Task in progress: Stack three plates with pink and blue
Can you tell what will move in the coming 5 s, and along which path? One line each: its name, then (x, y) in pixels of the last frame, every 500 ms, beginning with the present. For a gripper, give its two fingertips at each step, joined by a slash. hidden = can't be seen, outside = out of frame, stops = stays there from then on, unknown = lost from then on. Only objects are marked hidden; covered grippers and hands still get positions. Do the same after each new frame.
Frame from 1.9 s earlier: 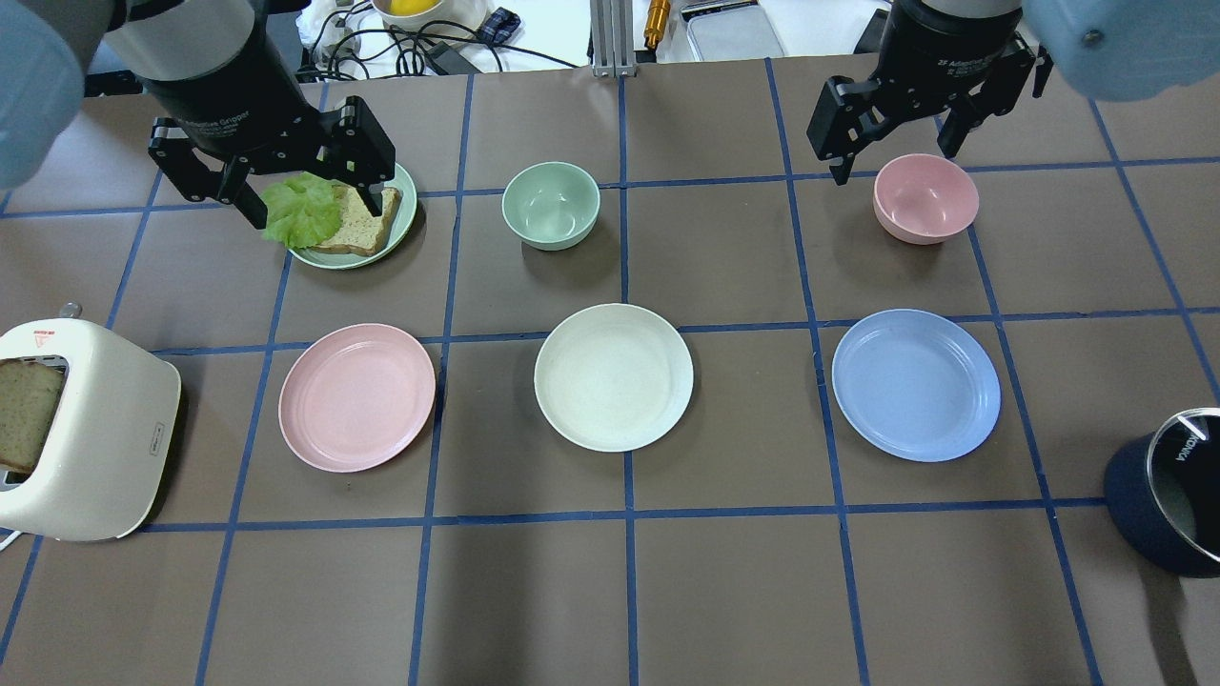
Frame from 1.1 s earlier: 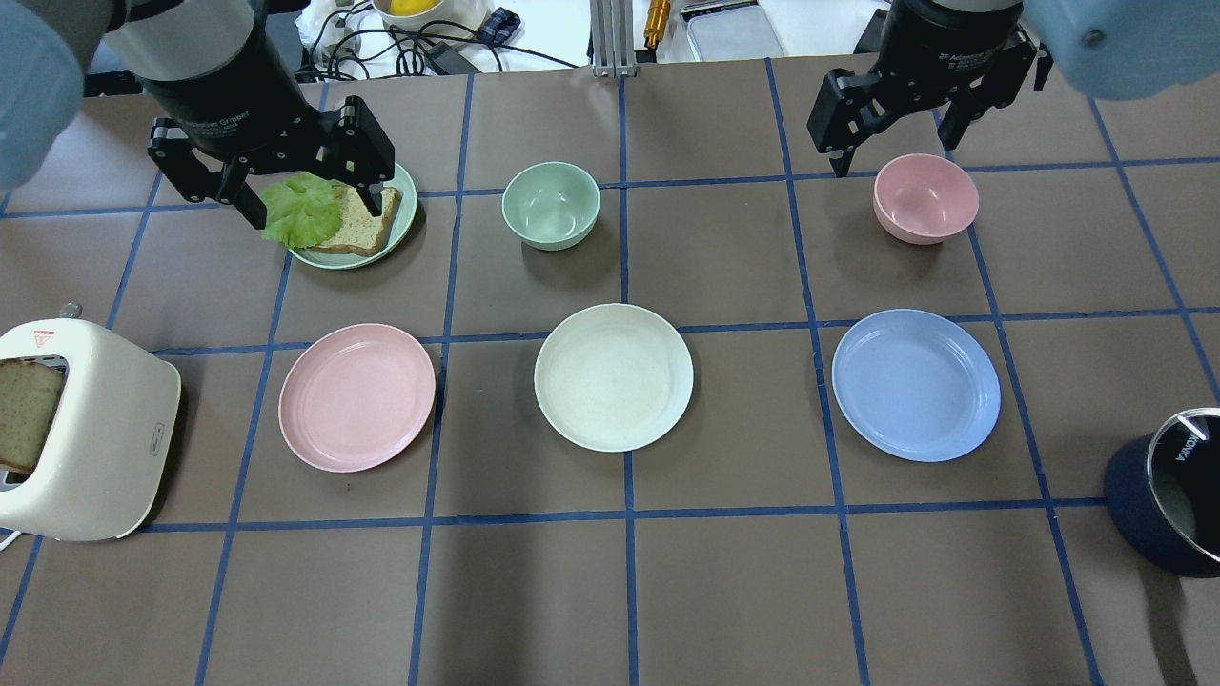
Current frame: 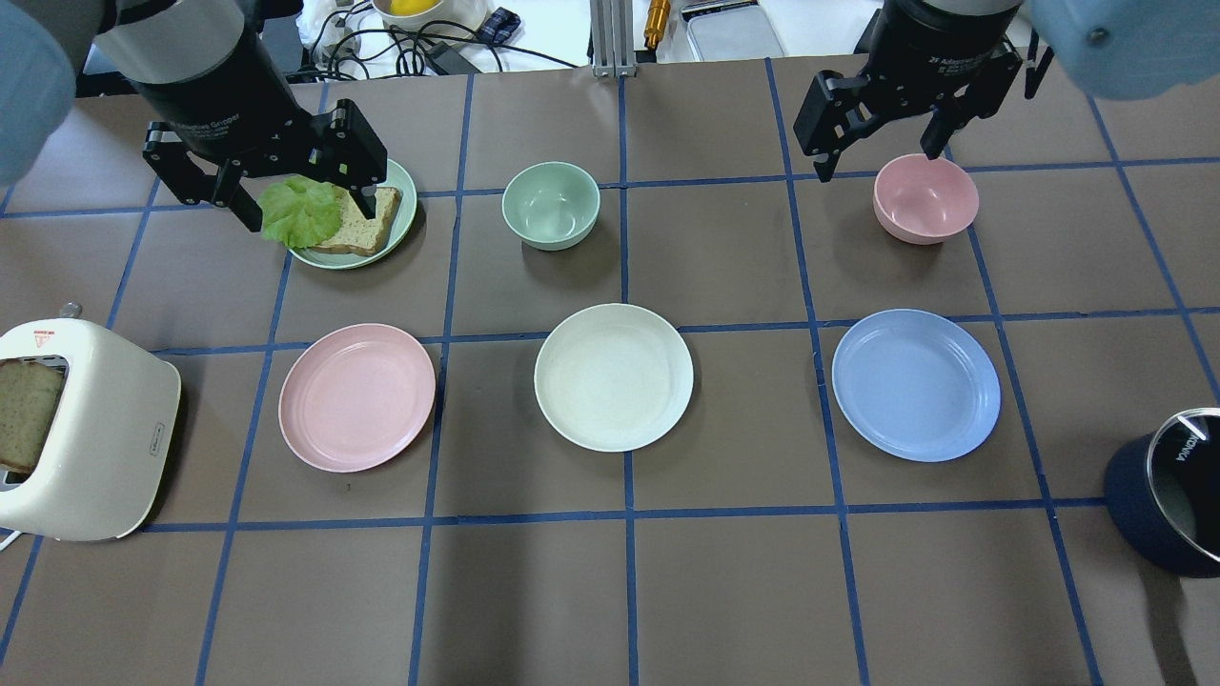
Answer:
pink plate: (356, 396) (356, 396) (356, 396) (356, 396) (356, 396) (358, 395) (360, 393) (371, 384) (396, 367) (441, 340) (522, 344)
robot's left gripper: (263, 223)/(367, 210) (263, 222)/(367, 212) (272, 236)/(374, 226) (327, 287)/(414, 279) (374, 355)/(448, 350) (402, 382)/(460, 380) (425, 387)/(451, 387) (439, 385)/(443, 385) (467, 355)/(470, 355) (535, 313)/(539, 313) (619, 303)/(623, 303)
robot's right gripper: (825, 172)/(923, 153) (822, 181)/(920, 164) (852, 178)/(948, 161) (891, 175)/(987, 159) (958, 198)/(1046, 187) (996, 238)/(1079, 228) (989, 280)/(1067, 271) (993, 317)/(1067, 307) (979, 336)/(1046, 327) (973, 347)/(1028, 341) (969, 357)/(1018, 352)

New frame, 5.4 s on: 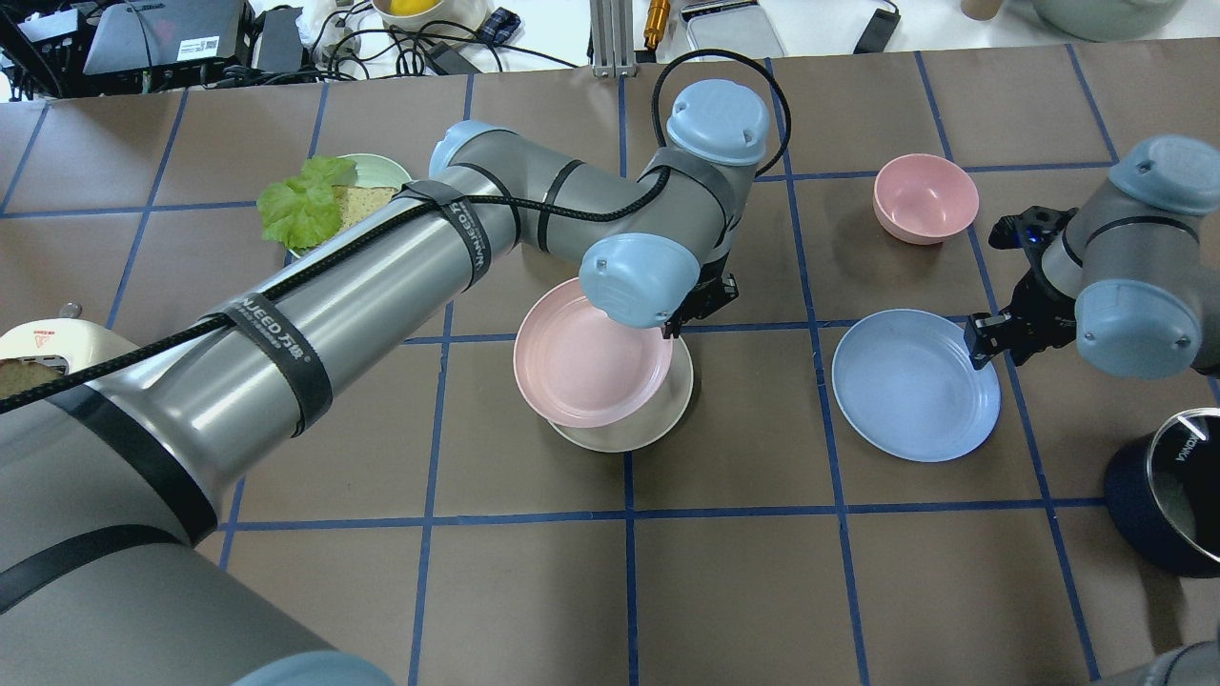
pink plate: (593, 353) (605, 370) stops
blue plate: (915, 385) (915, 385) (915, 385) (915, 385) (918, 375) (921, 364) (922, 336) (878, 319) (829, 303) (780, 286) (719, 305)
robot's left gripper: (664, 328)/(667, 327) (677, 347)/(680, 346) (667, 347)/(695, 343) (621, 285)/(695, 274) (485, 220)/(567, 207) (362, 192)/(452, 177) (312, 187)/(413, 173) (300, 199)/(399, 184) stops
robot's right gripper: (975, 360)/(1016, 357) (977, 364)/(1007, 362) (978, 366)/(1003, 365) (981, 369)/(997, 368) (988, 364)/(995, 364) (1000, 345)/(1005, 344) (1007, 321)/(1010, 321) (977, 310)/(980, 311) (914, 292)/(917, 293) (841, 286)/(844, 287) (780, 293)/(784, 294)

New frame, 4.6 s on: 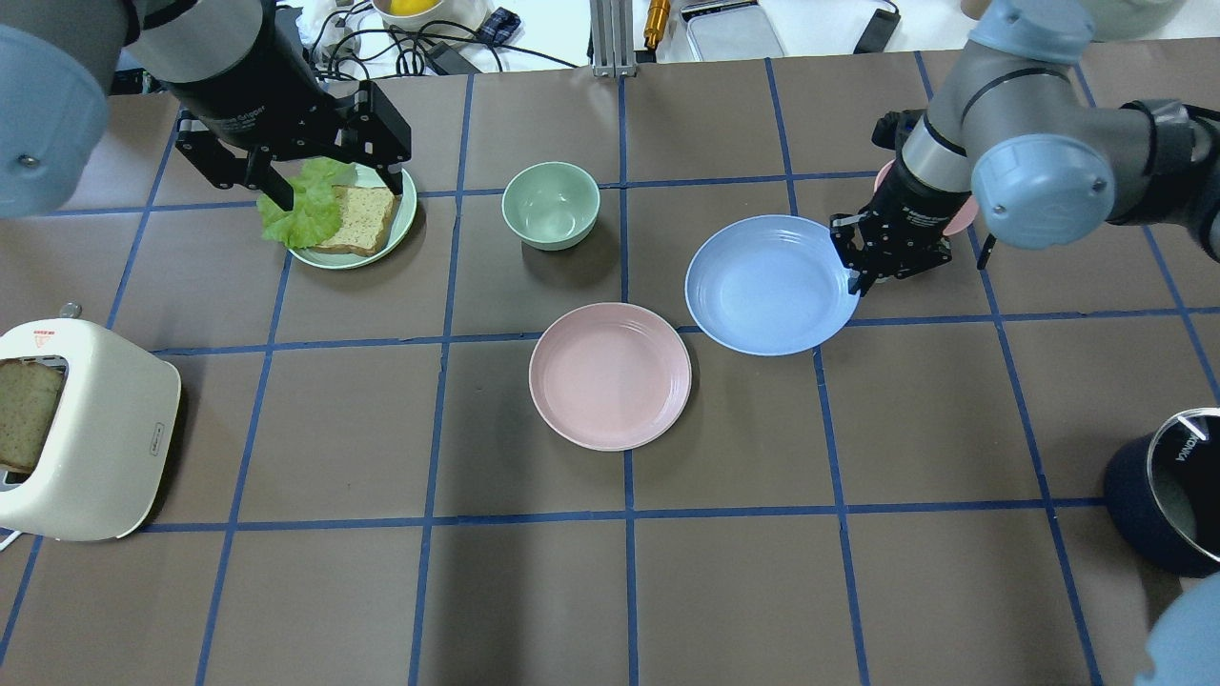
blue plate: (772, 284) (709, 309) (647, 334) (610, 361) (606, 373) (605, 368) (604, 361) (606, 366) stops
robot's right gripper: (831, 286)/(835, 287) (768, 298)/(771, 299) (715, 337)/(718, 338) (690, 363)/(693, 364) (686, 376)/(690, 377) (686, 374)/(690, 375) (684, 365)/(687, 365) (675, 356)/(698, 361) (661, 321)/(722, 335) (703, 252)/(773, 256) (800, 215)/(883, 208)

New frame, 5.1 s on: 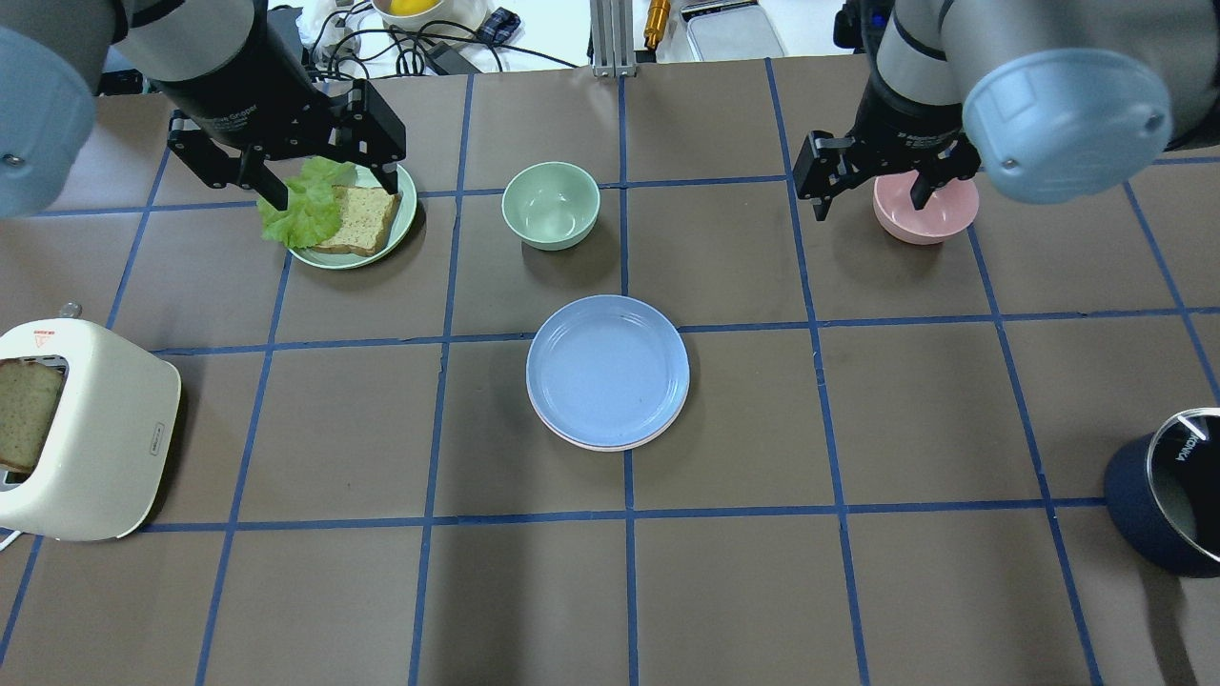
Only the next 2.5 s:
robot's left gripper: (289, 200)/(390, 185) (289, 200)/(389, 185) (287, 209)/(388, 196) (285, 224)/(387, 214) stops
robot's right gripper: (821, 211)/(909, 203) (852, 206)/(952, 194) (841, 202)/(943, 193) (839, 214)/(942, 205) stops

